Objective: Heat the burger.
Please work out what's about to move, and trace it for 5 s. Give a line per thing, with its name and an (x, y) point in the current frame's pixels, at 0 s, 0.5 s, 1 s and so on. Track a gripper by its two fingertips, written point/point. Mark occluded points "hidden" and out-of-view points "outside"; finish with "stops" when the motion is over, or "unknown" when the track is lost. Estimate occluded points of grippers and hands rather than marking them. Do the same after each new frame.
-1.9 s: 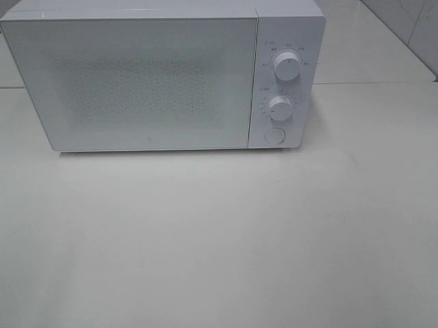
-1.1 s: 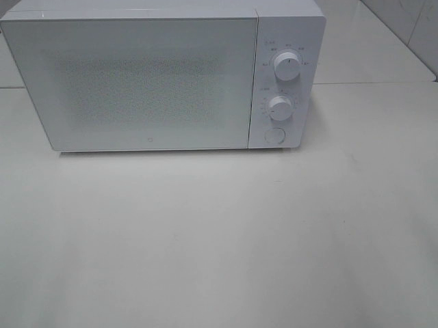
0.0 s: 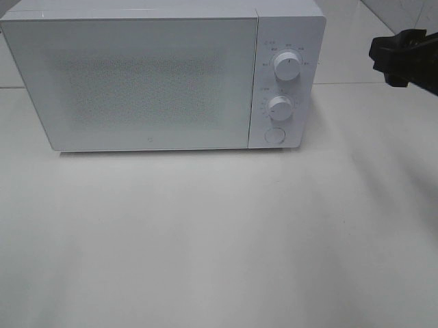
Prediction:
right gripper: (404, 34)/(408, 33) (358, 59)/(362, 58) (310, 103)/(314, 102) (293, 120)/(297, 119) (302, 122)/(304, 124) (302, 138)/(302, 142) (291, 146)/(291, 151) (280, 141)/(280, 145) (275, 137)/(275, 141) (273, 135)/(273, 139) (271, 133)/(271, 137)

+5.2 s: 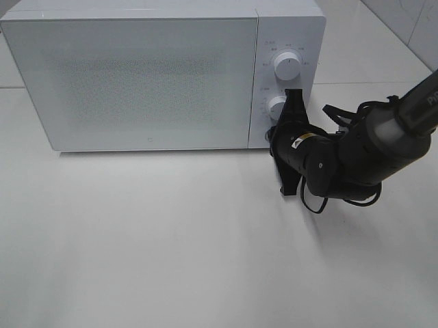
white microwave door: (139, 83) (139, 83) (129, 111) (96, 134) (64, 157) (58, 161) stops
right gripper: (270, 132)/(270, 136) (271, 130)/(271, 134) (268, 131)/(268, 135) (269, 130)/(269, 134) (270, 129)/(270, 133) (271, 140)/(272, 144) (271, 148)/(272, 152) (288, 184)/(292, 186) (295, 184)/(298, 183) (302, 174)/(301, 170) (279, 166)/(270, 123)

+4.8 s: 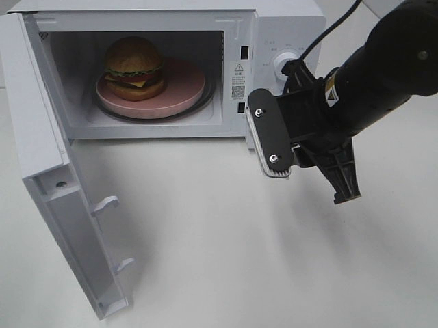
burger: (134, 69) (134, 69) (134, 69) (134, 69) (134, 69) (134, 69) (138, 71) (145, 71) (151, 73) (151, 80) (151, 86)
pink plate: (151, 88) (151, 88) (151, 88) (151, 88) (151, 88) (151, 88) (153, 90) (158, 91) (163, 93) (165, 101) (166, 109)
right gripper: (296, 164)/(289, 140) (254, 168)/(242, 96) (218, 148)/(207, 80) (192, 134)/(183, 72) (173, 133)/(166, 72) (166, 141)/(160, 78) (166, 127)/(163, 99) (167, 118)/(166, 111) (172, 121)/(171, 114) (181, 128)/(180, 121) (190, 136)/(188, 129)

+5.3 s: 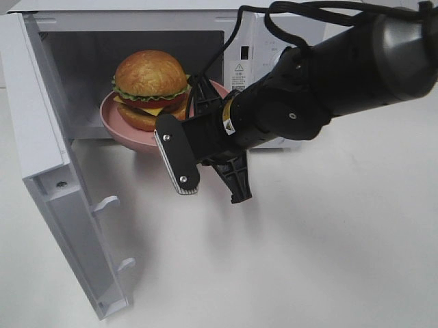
burger: (151, 90) (176, 96) (217, 101) (268, 105) (309, 109) hidden hidden hidden hidden hidden hidden
pink plate: (167, 114) (195, 123) (237, 132) (288, 141) (328, 148) hidden hidden hidden hidden hidden (437, 232)
right gripper: (195, 140)/(194, 133) (230, 151)/(228, 144) (276, 162)/(275, 155) (330, 173)/(329, 165) (377, 184)/(377, 176) (399, 197)/(399, 189) (421, 210)/(420, 203) (437, 223)/(437, 216) (437, 239)/(437, 232) (427, 245)/(429, 237) (415, 245)/(425, 229)

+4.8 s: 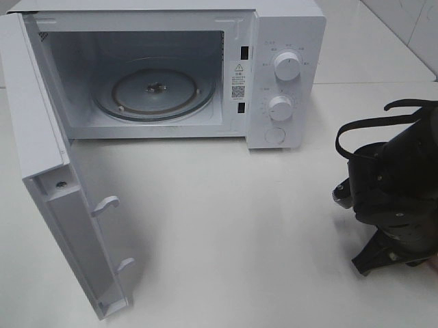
right gripper: (420, 249)/(424, 240) (410, 237)/(427, 214) (411, 217)/(435, 195) outside outside outside outside outside outside outside outside

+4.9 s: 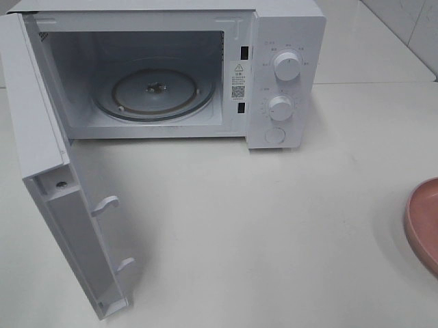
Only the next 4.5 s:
white microwave door: (58, 161) (58, 161) (58, 161) (58, 161) (58, 161) (89, 145) (126, 112) (137, 90) (138, 86) (139, 84)
left gripper: outside outside outside outside outside (58, 128)/(60, 131) (93, 103)/(96, 107) (131, 81)/(134, 85) (165, 61)/(168, 64) (200, 52)/(203, 55)

